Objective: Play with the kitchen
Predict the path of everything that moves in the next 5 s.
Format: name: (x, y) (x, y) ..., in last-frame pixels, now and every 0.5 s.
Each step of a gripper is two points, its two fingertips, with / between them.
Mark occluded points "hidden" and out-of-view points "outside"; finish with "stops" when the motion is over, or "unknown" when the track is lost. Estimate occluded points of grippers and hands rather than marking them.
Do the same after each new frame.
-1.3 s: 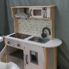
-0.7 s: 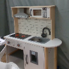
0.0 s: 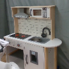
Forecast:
white robot gripper: (5, 39)/(9, 42) (6, 40)/(11, 43) (7, 41)/(10, 43) (7, 41)/(10, 43) (8, 42)/(9, 42) stops

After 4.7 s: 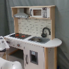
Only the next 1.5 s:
white robot gripper: (8, 42)/(9, 43) (8, 42)/(8, 43) (7, 41)/(8, 44) (7, 40)/(8, 45)

